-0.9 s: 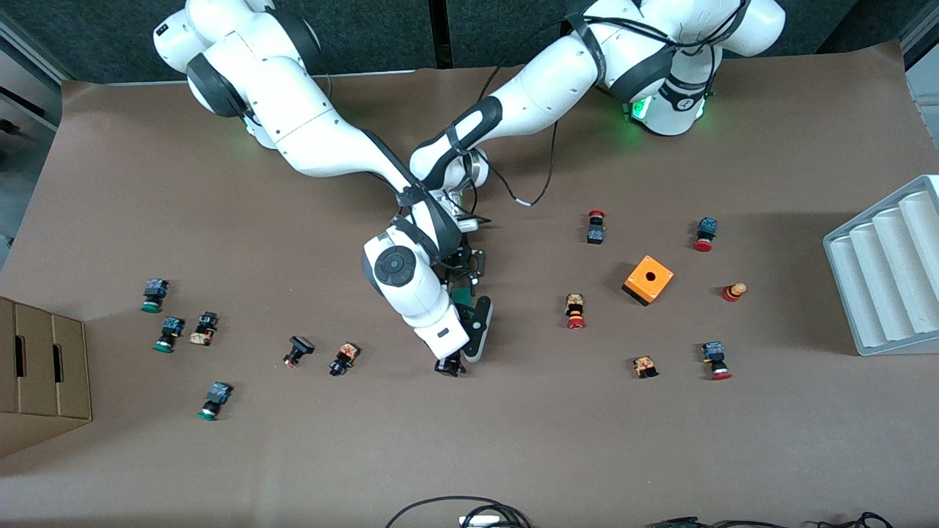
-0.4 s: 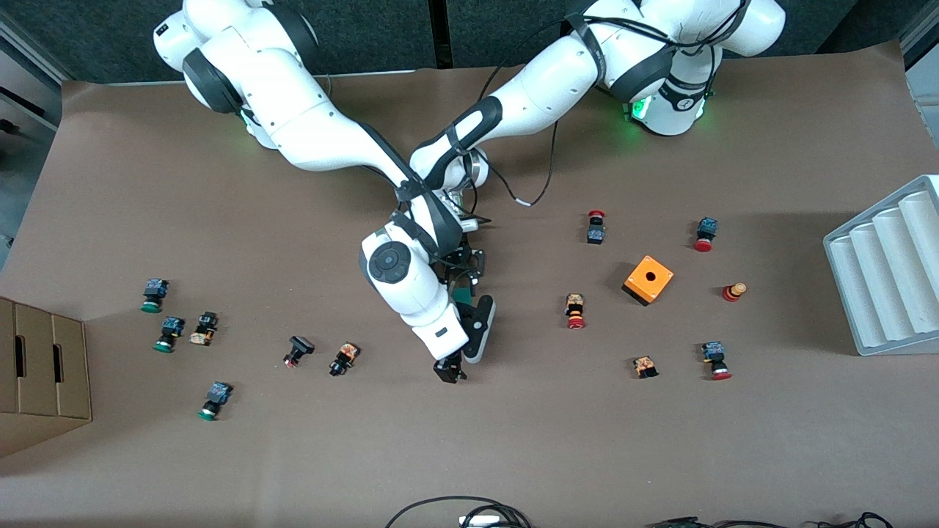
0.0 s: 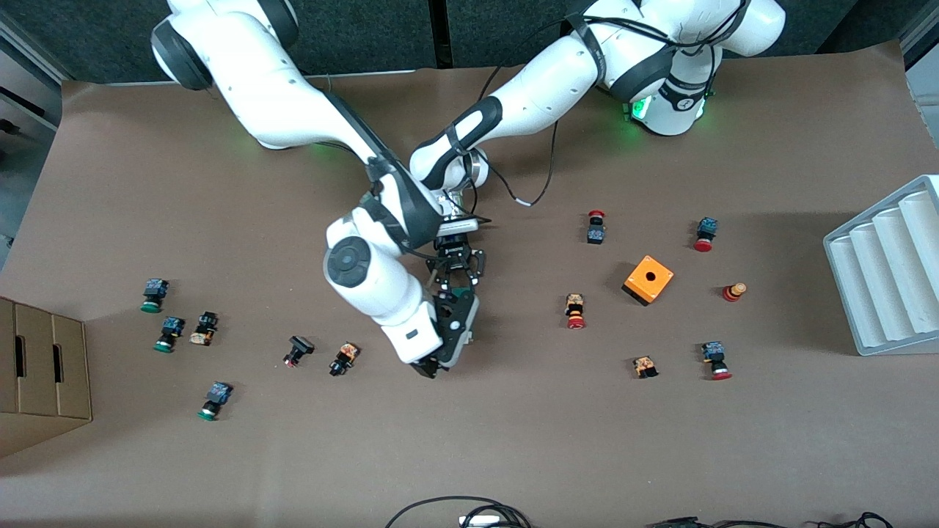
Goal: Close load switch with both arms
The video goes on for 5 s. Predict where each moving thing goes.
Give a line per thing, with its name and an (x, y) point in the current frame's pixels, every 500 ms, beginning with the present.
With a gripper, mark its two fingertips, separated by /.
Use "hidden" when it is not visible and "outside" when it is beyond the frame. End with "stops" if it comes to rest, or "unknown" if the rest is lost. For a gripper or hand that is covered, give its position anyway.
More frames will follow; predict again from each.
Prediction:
robot's left gripper: (453, 302)/(473, 298) (445, 300)/(481, 293) (444, 300)/(480, 293) (448, 295)/(483, 284) (450, 281)/(483, 271) (462, 270)/(493, 267) (480, 258)/(512, 269) (513, 258)/(550, 280) (579, 262)/(629, 282) (672, 288)/(732, 299) (733, 293)/(793, 297)
robot's right gripper: (444, 367)/(461, 326) (422, 347)/(449, 306) (358, 341)/(392, 301) (296, 325)/(335, 292) (243, 293)/(293, 277) (157, 291)/(207, 283) (161, 265)/(213, 257) (147, 264)/(199, 258) (155, 263)/(207, 256) (154, 262)/(206, 255) (106, 269)/(158, 266)

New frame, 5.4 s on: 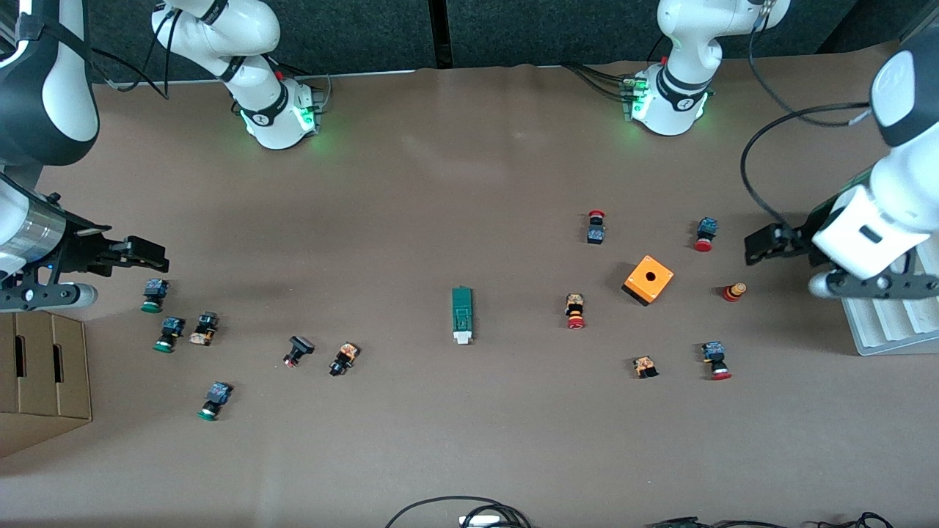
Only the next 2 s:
robot's left gripper: (749, 262)/(809, 263) (785, 251)/(843, 250) stops

